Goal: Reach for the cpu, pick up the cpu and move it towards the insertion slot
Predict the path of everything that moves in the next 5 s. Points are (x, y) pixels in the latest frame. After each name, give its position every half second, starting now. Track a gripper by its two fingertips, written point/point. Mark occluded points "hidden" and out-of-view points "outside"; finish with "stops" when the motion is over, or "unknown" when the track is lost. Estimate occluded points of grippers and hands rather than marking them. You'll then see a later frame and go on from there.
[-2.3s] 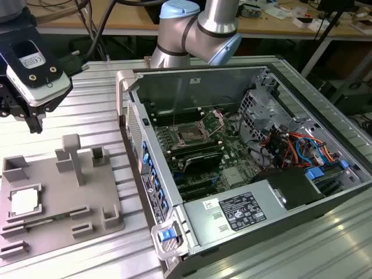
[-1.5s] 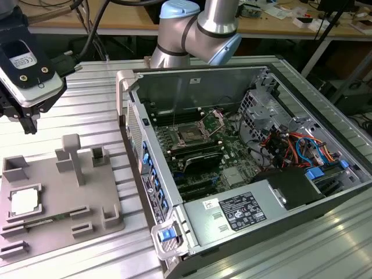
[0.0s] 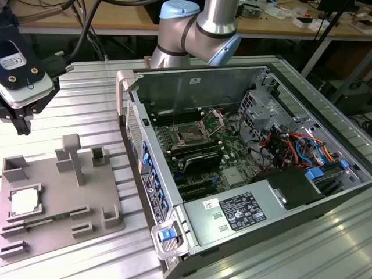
gripper: (26, 132)/(25, 133) (24, 133)/(24, 133) (23, 133)/(22, 133) (21, 133)/(21, 133) (19, 133)/(18, 133) (17, 134)/(16, 134) (15, 134)/(15, 134) (13, 134)/(13, 134) (11, 135)/(10, 135) (8, 135)/(8, 135) (6, 135)/(5, 135)

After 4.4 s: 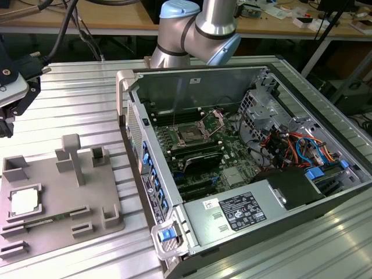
gripper: (9, 135)/(8, 135) (6, 135)/(6, 135) (1, 136)/(1, 136) outside outside outside outside outside outside outside outside

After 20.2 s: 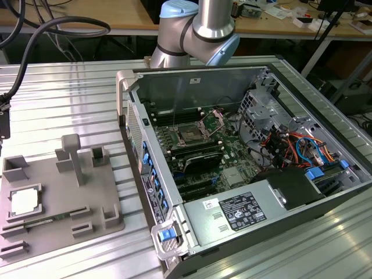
gripper: outside outside outside (0, 159)/outside (1, 160)/outside (3, 163)/outside (5, 165)/outside (8, 168)/outside (14, 170)/outside (18, 171)/outside (18, 171)/outside

